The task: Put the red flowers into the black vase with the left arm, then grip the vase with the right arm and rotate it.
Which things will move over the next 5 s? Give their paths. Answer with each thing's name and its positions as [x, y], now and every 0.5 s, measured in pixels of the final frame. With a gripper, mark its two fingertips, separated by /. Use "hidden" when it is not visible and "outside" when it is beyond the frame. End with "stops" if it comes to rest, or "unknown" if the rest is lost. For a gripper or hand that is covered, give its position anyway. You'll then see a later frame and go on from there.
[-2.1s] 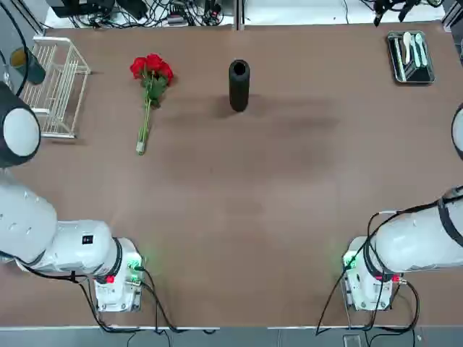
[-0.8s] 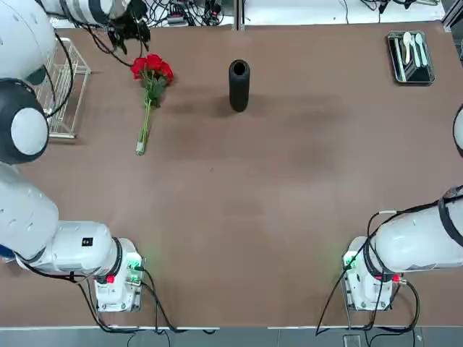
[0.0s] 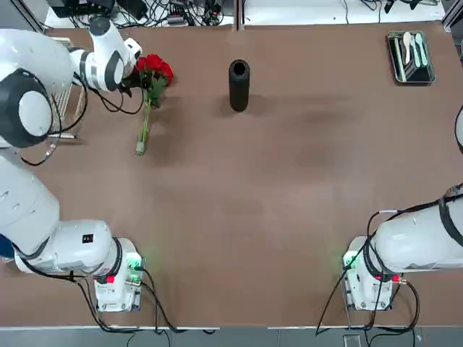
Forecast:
red flower bouquet: [150, 93] [150, 93] [150, 93] [147, 91] [145, 86] [139, 54] [133, 21] [149, 6] [178, 10] hidden hidden
left gripper: [130, 97]/[153, 95] [134, 107]/[157, 106] [137, 114]/[155, 113] [143, 112]/[148, 111] [142, 105]/[148, 104] [138, 76]/[144, 75] [137, 38]/[143, 36] [138, 15]/[144, 12] outside outside outside
right gripper: [386, 13]/[412, 9] [384, 13]/[410, 9] [383, 13]/[409, 9] [379, 14]/[404, 10] [378, 18]/[404, 14] [383, 21]/[408, 17] [387, 21]/[412, 18] [390, 18]/[416, 15] [391, 14]/[417, 11] [389, 16]/[415, 13] [388, 21]/[413, 18]

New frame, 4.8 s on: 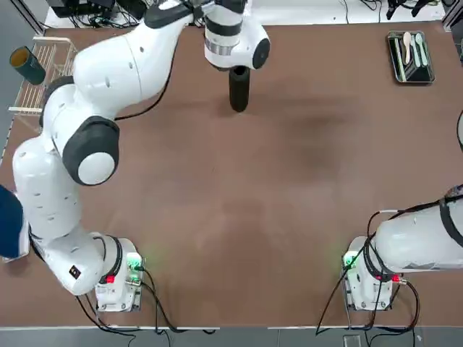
red flower bouquet: hidden hidden hidden [231, 1] [231, 4] [231, 5] [231, 7] [231, 13] [232, 24] [233, 33] [234, 38]
left gripper: outside [224, 3]/[228, 4] [229, 10]/[234, 12] [231, 17]/[235, 19] [231, 22]/[236, 24] [231, 23]/[235, 25] [230, 25]/[235, 27] [230, 31]/[235, 32] [231, 42]/[236, 44] [232, 52]/[236, 54] [233, 59]/[237, 60]
right gripper: [389, 20]/[414, 17] [386, 23]/[412, 20] [385, 25]/[410, 21] [384, 25]/[409, 22] [384, 26]/[409, 22] [384, 27]/[409, 23] stops

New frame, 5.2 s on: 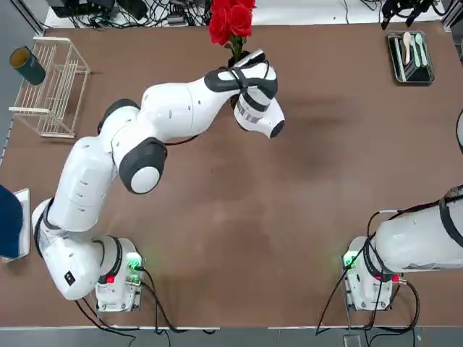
red flower bouquet: [234, 40] [234, 46] [236, 50] [238, 57] [238, 60] stops
left gripper: [234, 61]/[238, 62] [234, 67]/[238, 69] [231, 68]/[243, 70] [228, 70]/[248, 68] [226, 72]/[250, 66] [227, 75]/[250, 67] [231, 80]/[253, 69] [235, 85]/[256, 70] [229, 75]/[250, 60] [217, 55]/[238, 42] [204, 35]/[226, 24]
right gripper: [383, 30]/[408, 27] [383, 30]/[408, 27] [382, 30]/[407, 27] [382, 30]/[407, 27] [382, 30]/[406, 27] [381, 30]/[406, 27] [380, 30]/[405, 27] [379, 30]/[404, 27] [377, 31]/[401, 29] [372, 33]/[396, 31] [368, 34]/[391, 33]

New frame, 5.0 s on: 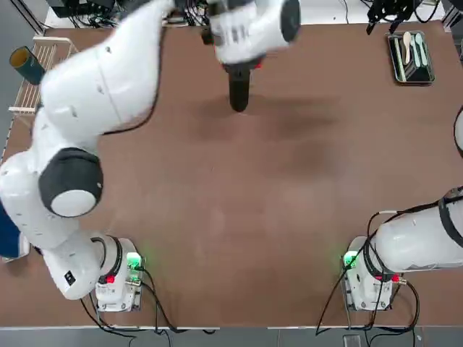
red flower bouquet: [240, 60] [240, 60] [240, 60] [238, 59] [237, 57] [236, 55] [237, 55] [240, 52] [242, 49] [244, 50] [248, 57]
black vase: [239, 86] [239, 86] [239, 86] [239, 86] [239, 86] [239, 86] [239, 86] [238, 85] [235, 85] [239, 86] [248, 83]
right gripper: [368, 34]/[391, 33] [333, 42]/[352, 44] [290, 51]/[307, 56] [259, 61]/[273, 70] [247, 65]/[260, 76] [243, 64]/[258, 77] [241, 64]/[254, 77] [240, 64]/[250, 75] [239, 64]/[249, 74] [241, 63]/[252, 73] [244, 61]/[258, 68]

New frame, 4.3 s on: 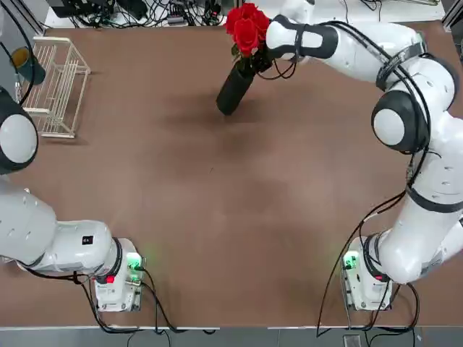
red flower bouquet: [242, 48] [246, 54] [250, 61] [252, 70] [253, 71] [255, 70] [257, 68] [259, 65] stops
black vase: [236, 87] [245, 84] [253, 81] [257, 85] stops
right gripper: [240, 64]/[250, 74] [243, 62]/[255, 70] [246, 60]/[261, 65] [247, 64]/[264, 68] [247, 65]/[265, 69] [249, 63]/[268, 67] [251, 58]/[271, 63] [253, 54]/[274, 60] [263, 47]/[277, 55] [287, 35]/[289, 45] [333, 19]/[347, 22]

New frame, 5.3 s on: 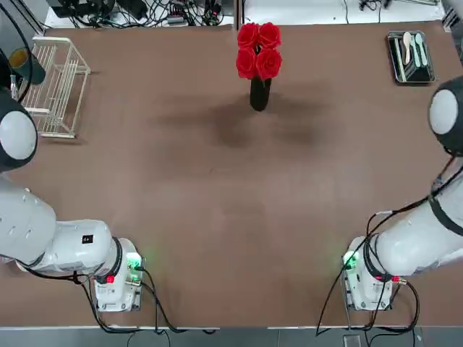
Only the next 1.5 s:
right gripper: [362, 10]/[386, 8] [371, 13]/[397, 11] [381, 15]/[408, 14] [391, 17]/[419, 17]

